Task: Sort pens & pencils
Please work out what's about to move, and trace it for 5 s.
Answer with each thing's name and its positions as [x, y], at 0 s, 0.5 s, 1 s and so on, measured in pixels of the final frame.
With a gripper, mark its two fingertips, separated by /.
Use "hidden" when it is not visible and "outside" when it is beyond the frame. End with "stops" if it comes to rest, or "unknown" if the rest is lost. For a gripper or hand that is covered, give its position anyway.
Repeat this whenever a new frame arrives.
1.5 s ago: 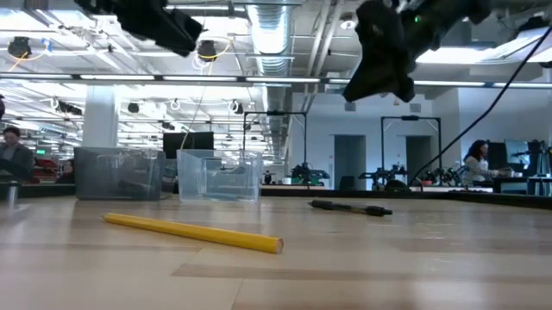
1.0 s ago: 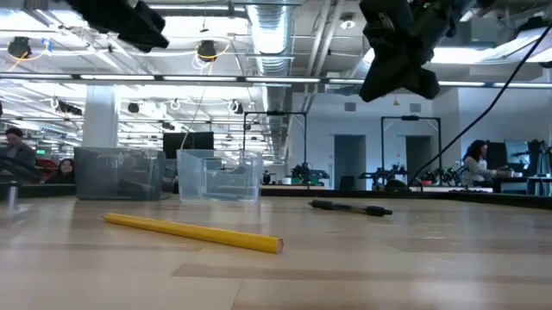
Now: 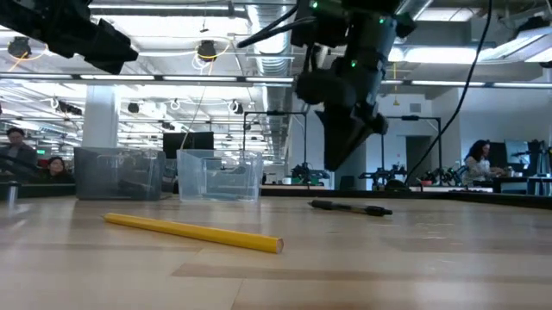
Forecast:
black pen: [350, 208] [350, 208] [350, 208] [350, 208] [350, 208] [350, 208] [349, 208] [346, 208] [330, 205] [297, 185] [245, 136]
robot's left gripper: [134, 55]/[128, 51] [134, 55]/[128, 51] [131, 62]/[124, 59] stops
robot's right gripper: [329, 169]/[332, 170] [317, 180]/[322, 181] [313, 179]/[327, 182] [310, 178]/[325, 181] [345, 187]/[358, 189] [361, 222]/[374, 220] [368, 226]/[375, 225] [366, 226]/[371, 224] [339, 211]/[344, 211] [328, 207]/[332, 207] [257, 142]/[261, 145]

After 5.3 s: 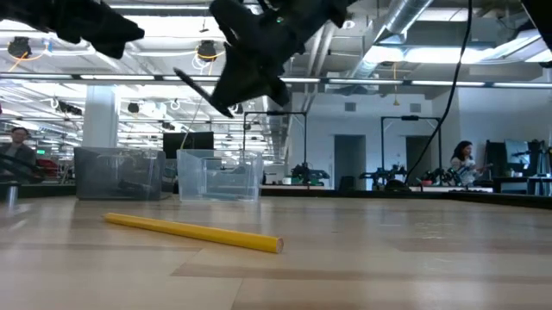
black pen: [204, 93] [178, 44] [175, 39] [172, 33] [168, 28] [165, 19] [161, 4] [161, 5] [160, 5] [161, 7] [162, 10]
robot's left gripper: [142, 33]/[136, 30] [144, 35]/[143, 31] [133, 16]/[127, 12] [135, 23]/[126, 16] [141, 33]/[129, 22] [145, 15]/outside outside outside outside outside outside
robot's right gripper: [215, 105]/[219, 110] [183, 59]/[187, 64] [176, 47]/[181, 52] [174, 44]/[178, 49] [173, 43]/[177, 49] [167, 35]/[172, 41] [162, 17]/[166, 23] stops

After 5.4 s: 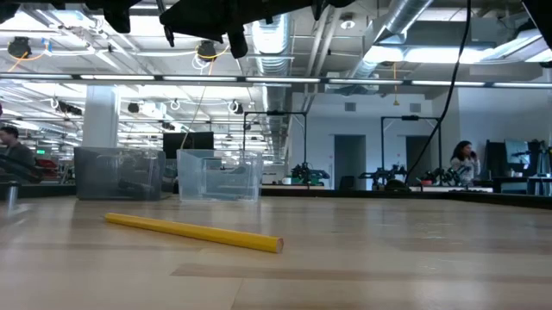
black pen: [162, 10] [165, 21] [162, 42] [152, 66] [140, 95] [128, 132] [112, 170] [114, 189] stops
robot's left gripper: outside outside [165, 18]/[165, 17] [156, 54]/[157, 53] [143, 84]/[144, 83] [142, 124]/[144, 124] [134, 155]/[137, 155] [135, 157]/[139, 157] [158, 128]/[161, 128] [167, 39]/[168, 36] [150, 35]/[149, 30]
robot's right gripper: [161, 18]/[166, 24] [159, 15]/[169, 30] [227, 121]/[240, 129] [271, 146]/[282, 150] [272, 143]/[280, 147] [271, 142]/[278, 146] [271, 142]/[277, 146] [271, 142]/[277, 146] [271, 143]/[278, 147] [271, 142]/[278, 147] [267, 135]/[274, 143]

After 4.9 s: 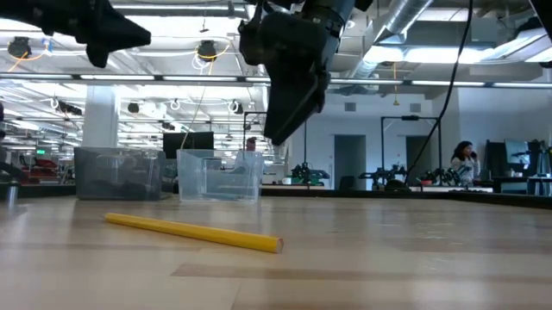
robot's left gripper: [150, 42]/[150, 38] [139, 0]/outside [138, 16]/[134, 11] [135, 14]/[131, 10] [133, 22]/[129, 18] [123, 16]/[115, 10] [128, 15]/[117, 11] [155, 37]/[142, 31] [116, 43]/[60, 29] [131, 92]/[79, 87] [148, 149]/[96, 152]
robot's right gripper: [270, 137]/[277, 145] [252, 127]/[262, 137] [238, 117]/[252, 131] [206, 73]/[228, 101] [205, 48]/[235, 88] [204, 46]/[237, 88] [206, 51]/[238, 91] [207, 51]/[238, 91] [213, 60]/[244, 97] [213, 66]/[242, 100] [218, 68]/[247, 102]

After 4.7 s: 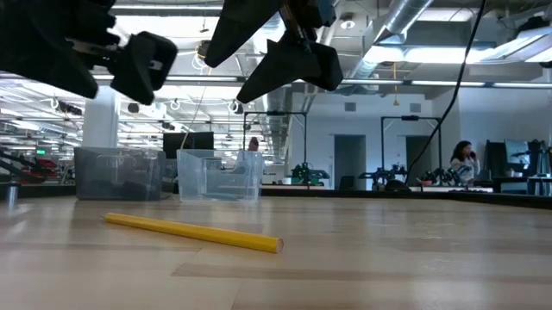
robot's left gripper: [146, 98]/[96, 93] [151, 176]/[96, 183] [156, 209]/[99, 221] [155, 212]/[99, 224] [141, 221]/[89, 227] [122, 229]/[67, 234] [114, 239]/[81, 244] [115, 239]/[87, 244] [111, 240]/[104, 241] [107, 240]/[107, 240] [106, 240]/[106, 241]
robot's right gripper: [214, 66]/[243, 101] [220, 67]/[249, 102] [276, 99]/[302, 126] [274, 98]/[301, 126] [273, 97]/[299, 125] [270, 95]/[297, 124] [265, 92]/[293, 122] stops

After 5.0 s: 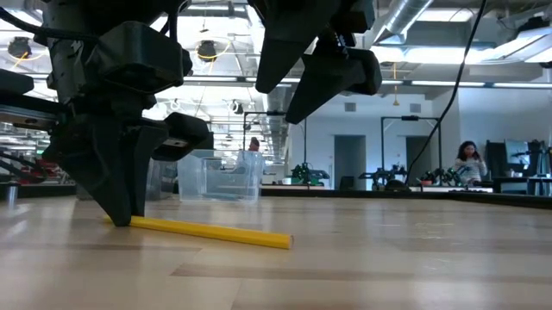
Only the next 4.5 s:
yellow pencil: [198, 230] [181, 229] [163, 228] [178, 176] [201, 112] [224, 48] [226, 91] [227, 121] [227, 144] [227, 167]
robot's left gripper: [106, 240]/[106, 241] [106, 240]/[105, 241] [103, 220]/[102, 220] [106, 209]/[105, 210] [128, 163]/[127, 164] [184, 69]/[183, 69] [202, 94]/[202, 95] [213, 122]/[212, 122] [211, 158]/[211, 158] [211, 165]/[210, 165]
robot's right gripper: [266, 92]/[293, 122] [265, 92]/[293, 122] [265, 92]/[293, 122] [262, 95]/[290, 124] [299, 108]/[320, 131] [323, 119]/[340, 131] [318, 116]/[335, 129] [317, 116]/[334, 128] [323, 121]/[337, 128] [323, 121]/[336, 128]

